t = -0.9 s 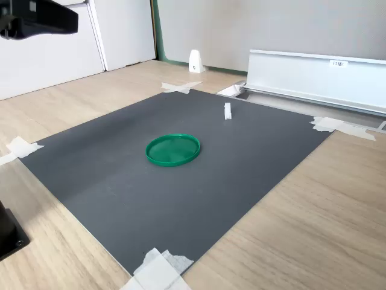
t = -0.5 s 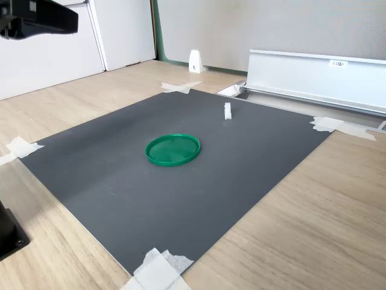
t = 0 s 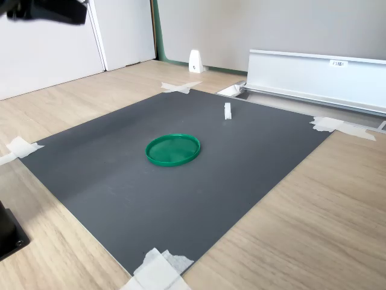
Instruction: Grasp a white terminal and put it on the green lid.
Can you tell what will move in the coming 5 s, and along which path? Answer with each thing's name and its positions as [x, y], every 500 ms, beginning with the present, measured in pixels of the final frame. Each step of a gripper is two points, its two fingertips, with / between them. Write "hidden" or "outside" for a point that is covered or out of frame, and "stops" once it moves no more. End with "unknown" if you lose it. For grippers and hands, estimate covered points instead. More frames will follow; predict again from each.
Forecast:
gripper: [80, 12]/[80, 12] outside outside outside [199, 12]/[247, 4] [194, 49]/[237, 42] [205, 81]/[245, 75] [209, 98]/[248, 94] [211, 105]/[249, 100] [211, 115]/[246, 111] [225, 111]/[230, 110]

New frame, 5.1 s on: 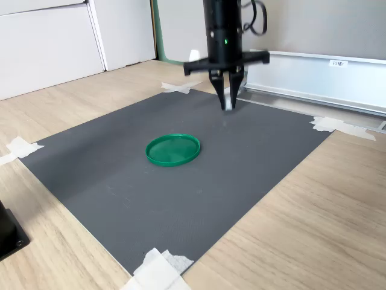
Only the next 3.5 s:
white terminal block: [228, 102] [183, 63] [168, 109] [166, 134] [166, 139] stops
gripper: [225, 102]/[231, 102] [181, 68]/[188, 67] [162, 116]/[169, 115] [160, 129]/[173, 126] [149, 124]/[179, 119] [140, 28]/[143, 28] outside [83, 38]/[83, 38]

